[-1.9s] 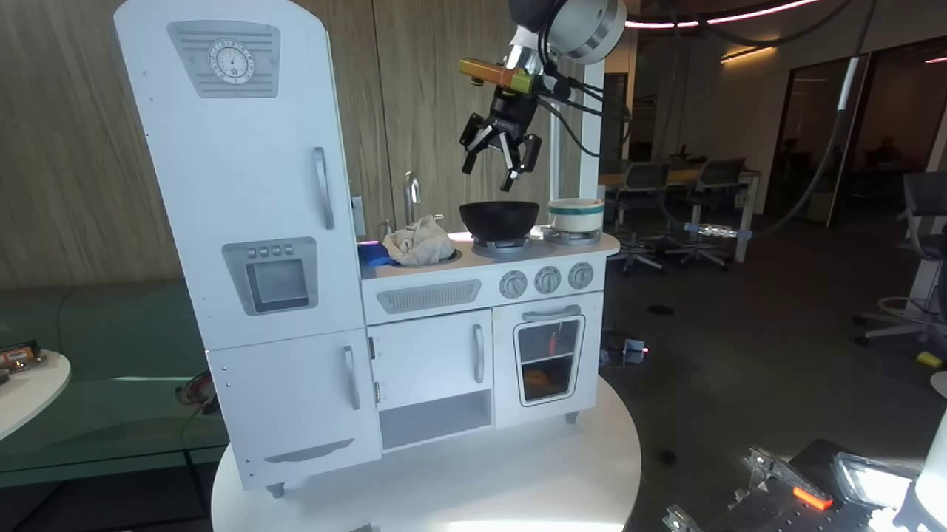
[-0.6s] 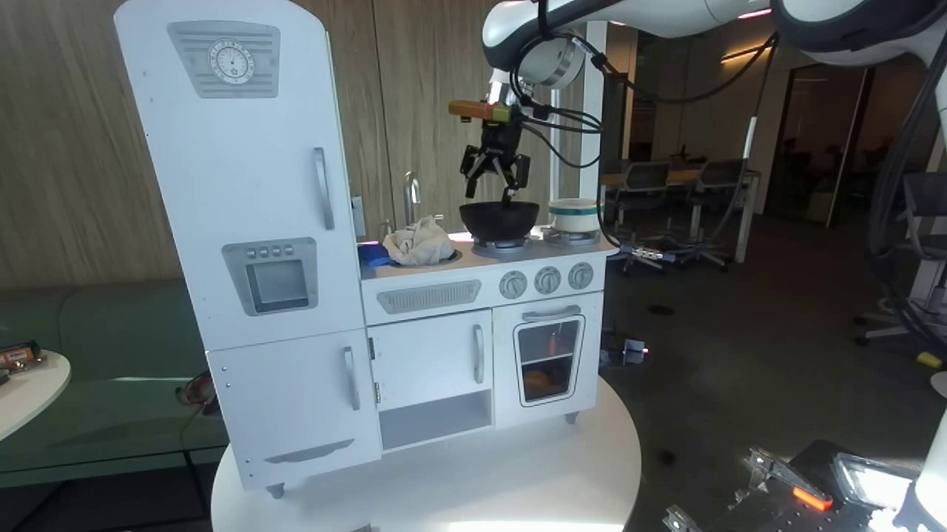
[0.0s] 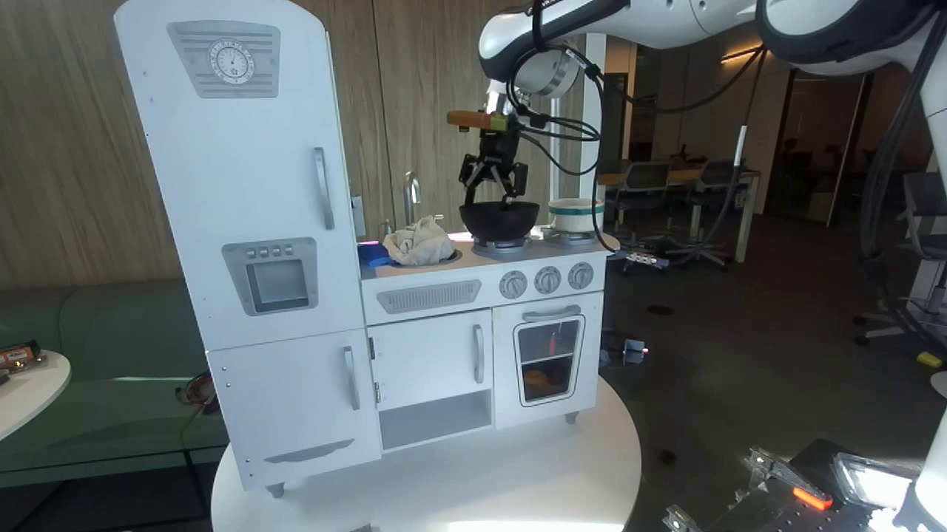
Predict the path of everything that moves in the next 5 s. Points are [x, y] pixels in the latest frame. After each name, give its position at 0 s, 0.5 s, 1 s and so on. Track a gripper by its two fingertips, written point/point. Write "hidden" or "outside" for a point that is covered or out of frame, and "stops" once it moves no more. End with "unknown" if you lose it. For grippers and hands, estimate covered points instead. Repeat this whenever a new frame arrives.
metal spoon: hidden hidden hidden hidden hidden hidden [498, 147] [524, 135] [547, 153] [559, 177] [562, 189]
gripper: [504, 215]/[472, 206] [502, 216]/[469, 207] [503, 217]/[470, 209] [496, 226]/[475, 221] [487, 225]/[481, 224] [474, 196]/[469, 194] [481, 139]/[477, 135] [509, 121]/[507, 117] [536, 140]/[535, 136] [550, 167]/[549, 164] [552, 183]/[552, 180]

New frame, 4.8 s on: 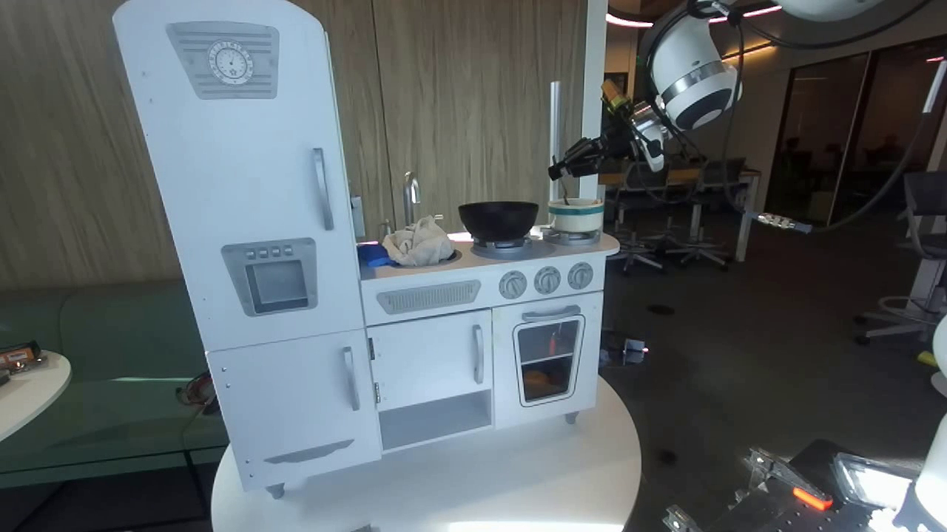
gripper: [551, 179]/[551, 175] [559, 187]/[558, 184] [552, 178]/[552, 175] [532, 178]/[531, 174] [529, 171]/[528, 167] [545, 163]/[544, 160] [549, 177]/[549, 173] [544, 183]/[543, 180] [548, 184]/[548, 181] [550, 187]/[550, 184] [535, 183]/[534, 180]

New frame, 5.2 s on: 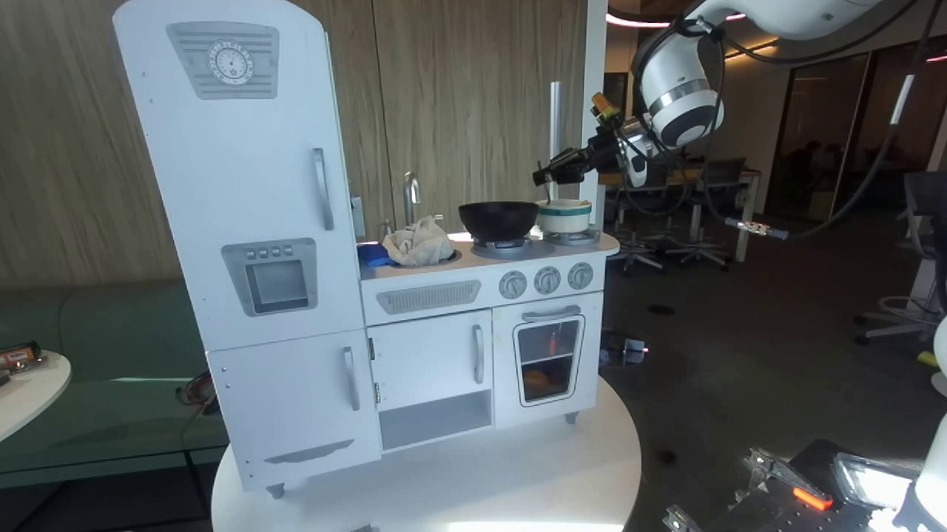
metal spoon: [549, 194] [564, 187] [567, 197] [566, 190] [571, 181] [572, 188] [567, 188] [549, 169] [512, 158] [469, 160] [439, 187]
gripper: [535, 184]/[535, 181] [552, 175]/[551, 172] [554, 186]/[554, 183] [552, 180]/[551, 177] [557, 161]/[557, 158] [559, 179]/[559, 175] [554, 178]/[554, 175] [539, 157]/[538, 153] [501, 144]/[499, 139] [456, 135]/[451, 129] [436, 176]/[430, 171]

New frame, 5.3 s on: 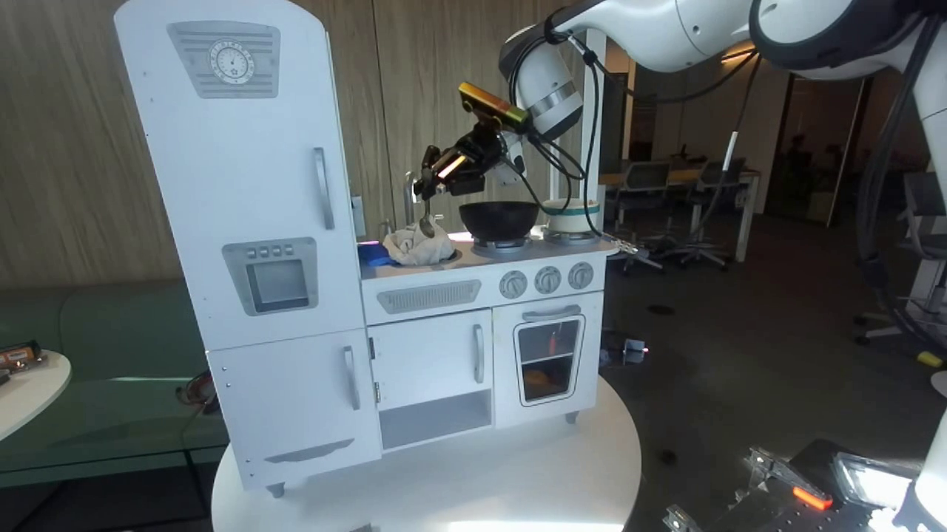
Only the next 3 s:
metal spoon: [426, 211] [424, 233] [426, 241] [419, 252] [401, 264] stops
gripper: [425, 199]/[418, 195] [423, 219]/[416, 216] [428, 229]/[421, 227] [435, 236]/[420, 232] [449, 209]/[408, 198] [473, 134]/[420, 125] [515, 103]/[461, 98]

